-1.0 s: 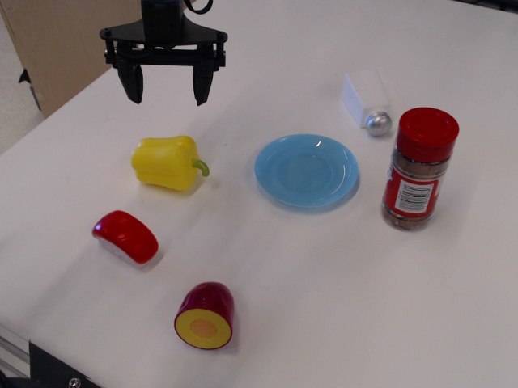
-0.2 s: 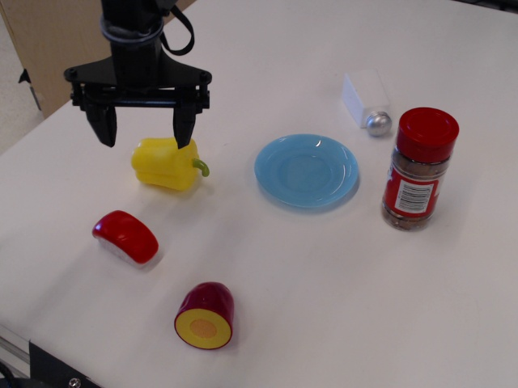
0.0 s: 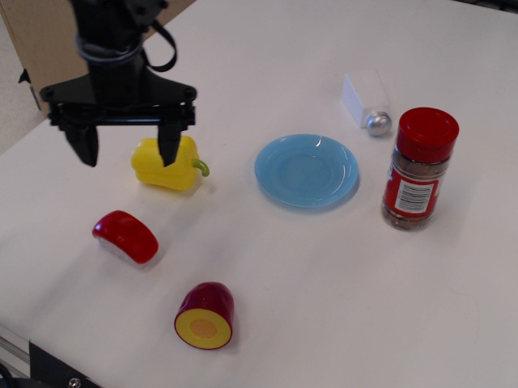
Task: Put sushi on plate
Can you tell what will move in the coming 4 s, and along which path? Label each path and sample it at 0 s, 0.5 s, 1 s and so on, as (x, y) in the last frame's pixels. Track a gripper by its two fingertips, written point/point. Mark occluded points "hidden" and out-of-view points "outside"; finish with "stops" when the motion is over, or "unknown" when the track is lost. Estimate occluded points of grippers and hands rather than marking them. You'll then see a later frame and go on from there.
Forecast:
red and white toy sushi: (125, 238) (125, 238) (125, 238) (134, 233) (159, 217) (232, 165) (286, 150) (298, 157) (310, 163)
black robot gripper: (91, 166)/(167, 166) (91, 219)/(163, 203) (97, 258)/(163, 231) (106, 251)/(166, 228) (137, 226)/(185, 217) (210, 171)/(257, 166) (266, 154)/(307, 154) (259, 147)/(310, 146) (251, 140)/(314, 139)

